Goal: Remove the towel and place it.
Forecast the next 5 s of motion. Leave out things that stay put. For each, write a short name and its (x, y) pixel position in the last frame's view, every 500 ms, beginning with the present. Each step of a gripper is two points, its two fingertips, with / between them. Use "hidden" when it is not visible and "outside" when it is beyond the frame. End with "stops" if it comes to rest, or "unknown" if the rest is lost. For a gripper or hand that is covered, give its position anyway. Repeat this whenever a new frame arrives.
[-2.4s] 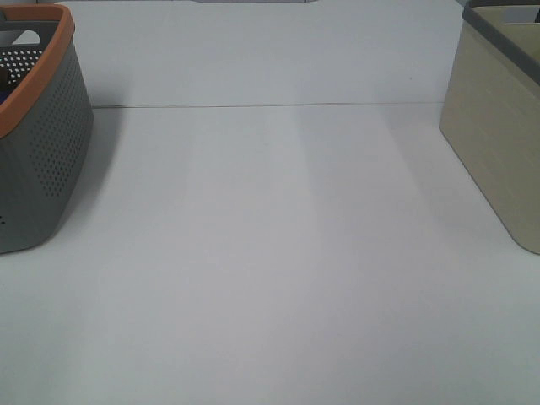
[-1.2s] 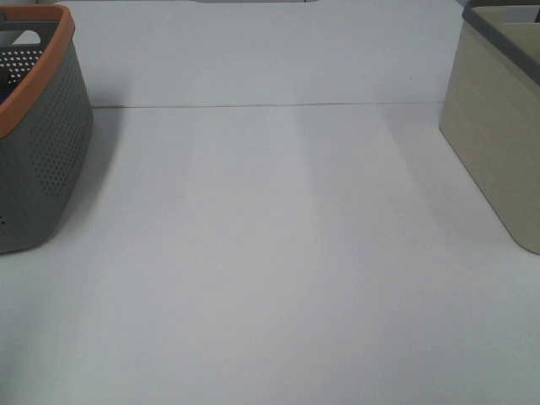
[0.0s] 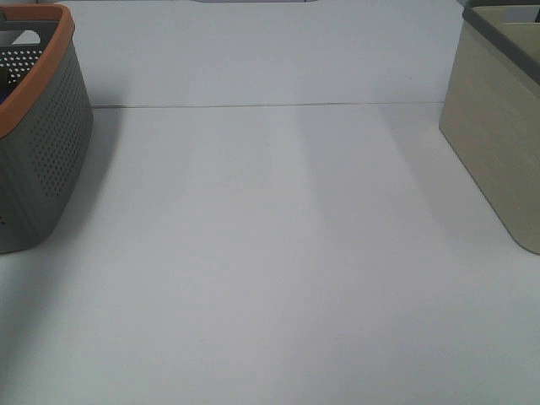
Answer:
dark grey towel: hidden hidden hidden hidden hidden hidden (3, 78) (14, 50) (26, 22) (40, 20) (173, 45)

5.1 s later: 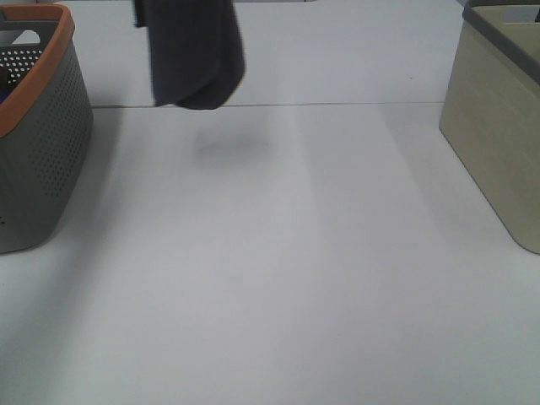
dark grey towel: (192, 49) (207, 77) (221, 106) (243, 114) (241, 118) (241, 119) (242, 116) (240, 116) (239, 116) (241, 117) (248, 118)
right gripper: outside outside outside outside outside (297, 182)/(326, 150) (239, 181)/(268, 156) (218, 178)/(243, 158) (211, 176)/(230, 159) (220, 184)/(230, 173) (244, 168)/(248, 161)

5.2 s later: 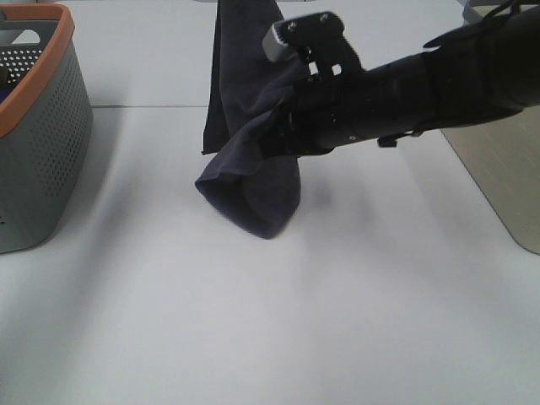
dark grey towel: (252, 118) (263, 101) (270, 86) (278, 71) (285, 56) (293, 104) (302, 148) (302, 168) (302, 188) (305, 204) (305, 208)
left gripper: outside outside outside outside outside outside (209, 165)/(208, 169) (199, 190)/(198, 194) (192, 211)/(191, 216) (204, 204)/(203, 212) (223, 85)/(222, 95)
right gripper: (257, 146)/(260, 140) (333, 142)/(336, 136) outside outside outside outside (378, 176)/(381, 172) (385, 213)/(387, 208) (391, 245)/(395, 239) (394, 256)/(405, 241) (391, 188)/(379, 158)

